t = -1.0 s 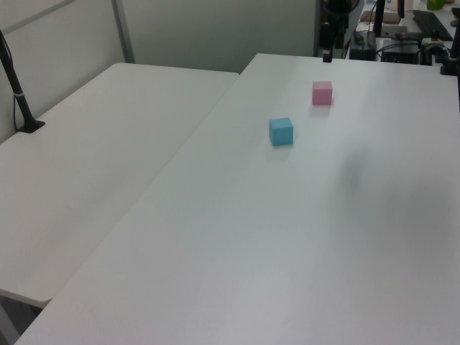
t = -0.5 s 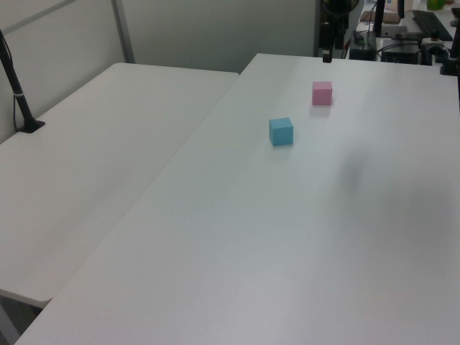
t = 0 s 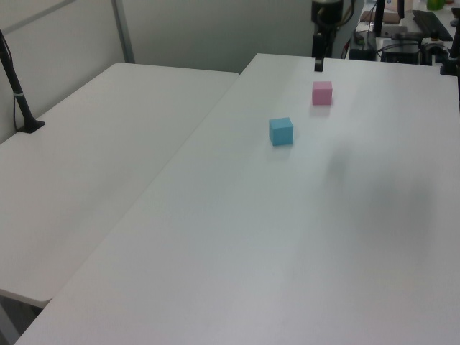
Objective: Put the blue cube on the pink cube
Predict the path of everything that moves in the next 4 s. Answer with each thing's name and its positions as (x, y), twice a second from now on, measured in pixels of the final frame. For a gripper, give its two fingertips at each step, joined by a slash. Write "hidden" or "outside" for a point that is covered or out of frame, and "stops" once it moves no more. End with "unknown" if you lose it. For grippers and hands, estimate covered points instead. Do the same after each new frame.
blue cube: (281, 132) (281, 132) (281, 132) (280, 123) (309, 87) (320, 77) stops
gripper: (327, 59)/(319, 72) (303, 94)/(298, 109) (288, 116)/(287, 132) (281, 121)/(278, 131) (310, 80)/(306, 88) (325, 70)/(322, 78) (324, 68)/(320, 79) (320, 47)/(314, 61) (320, 42)/(307, 53)

